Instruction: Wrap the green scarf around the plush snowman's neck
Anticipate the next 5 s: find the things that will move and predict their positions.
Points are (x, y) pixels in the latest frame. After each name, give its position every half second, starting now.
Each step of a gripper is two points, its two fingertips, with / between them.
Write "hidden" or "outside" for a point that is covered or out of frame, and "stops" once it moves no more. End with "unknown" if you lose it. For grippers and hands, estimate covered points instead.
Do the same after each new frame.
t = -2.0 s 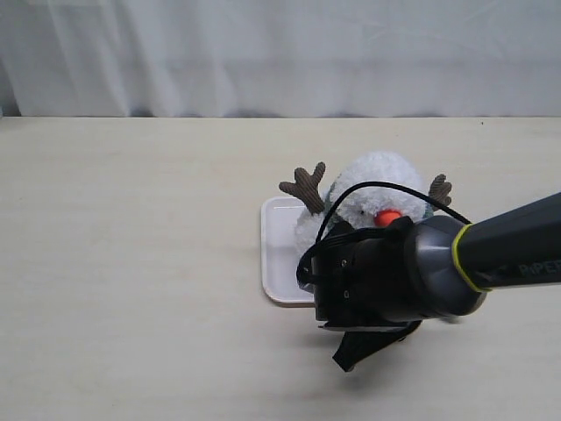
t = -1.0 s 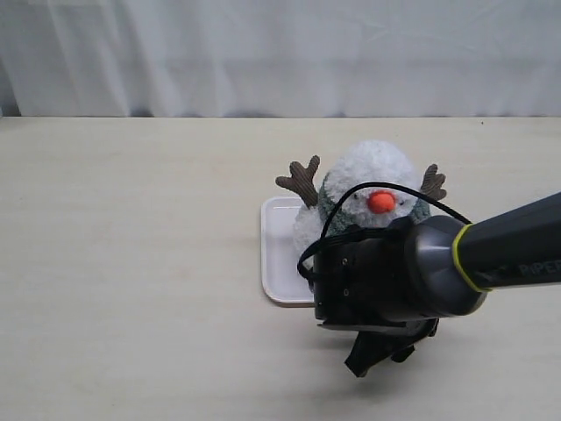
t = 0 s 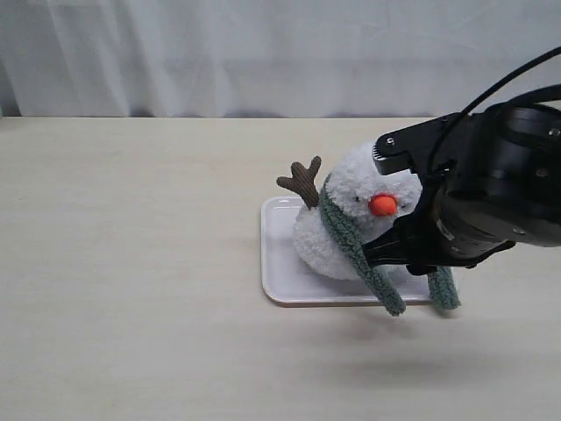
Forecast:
green scarf: (386, 246) (386, 246) (386, 246) (386, 246) (383, 244) (377, 240) (375, 245) (373, 248) stops
robot's right gripper: (412, 253)/(462, 239) (416, 258)/(459, 249) (414, 272)/(453, 257) (418, 285)/(456, 270) (429, 271)/(432, 270) (414, 241)/(418, 241) (415, 268)/(419, 268) (403, 275)/(406, 276) (401, 283)/(405, 283) (398, 284)/(402, 284) (378, 298)/(412, 297)

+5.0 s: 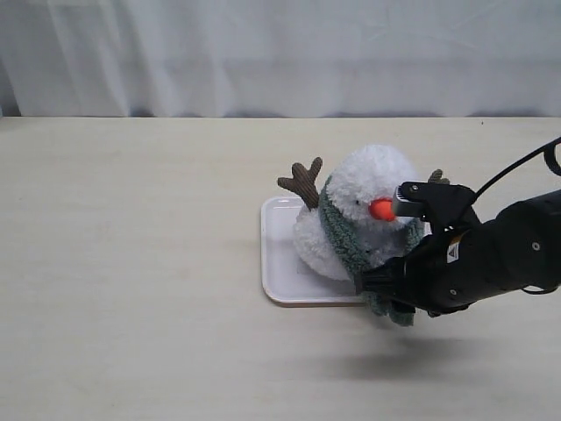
green scarf: (371, 250) (368, 249) (365, 245) (368, 247) (374, 254) (381, 261) (384, 262) (386, 262) (388, 261) (388, 259) (385, 256)
white plush snowman: (362, 213) (363, 214) (361, 212) (363, 214) (366, 219) (370, 224) stops
white rectangular tray: (358, 251) (358, 251) (358, 251) (358, 252) (360, 254) (361, 257) (362, 259) stops
robot's right gripper: (378, 298)/(412, 297) (339, 315)/(387, 297) (326, 309)/(373, 291) (347, 310)/(353, 308) (360, 324)/(363, 322) (390, 331)/(392, 329) (410, 327)/(413, 325) (398, 340)/(424, 315) (401, 351)/(433, 325) (406, 351)/(442, 327) (393, 344)/(398, 341)

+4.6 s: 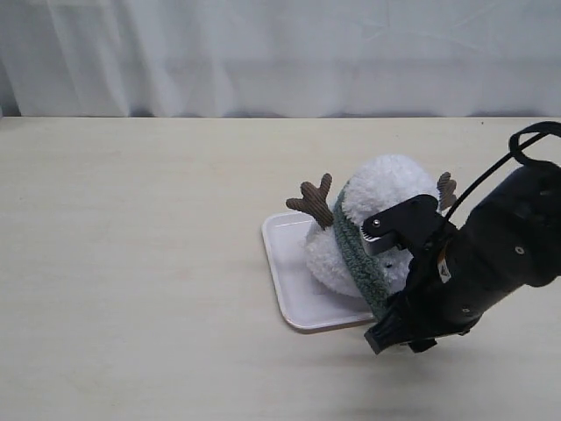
green scarf: (387, 259) (385, 255) (382, 251) (378, 247) (373, 245) (368, 242) stops
white plush snowman: (373, 226) (371, 222) (369, 218) (367, 214) (364, 209) (361, 203) stops
white rectangular tray: (366, 263) (364, 259) (363, 256) (360, 252) (357, 247) (353, 243) stops
robot's right gripper: (396, 338)/(432, 316) (388, 341)/(392, 340) (353, 327)/(356, 326) (335, 296)/(338, 295) (314, 328)/(317, 327) (285, 301)/(288, 299) (307, 287)/(310, 285) (360, 237)/(363, 235) (479, 181)/(483, 179) outside outside

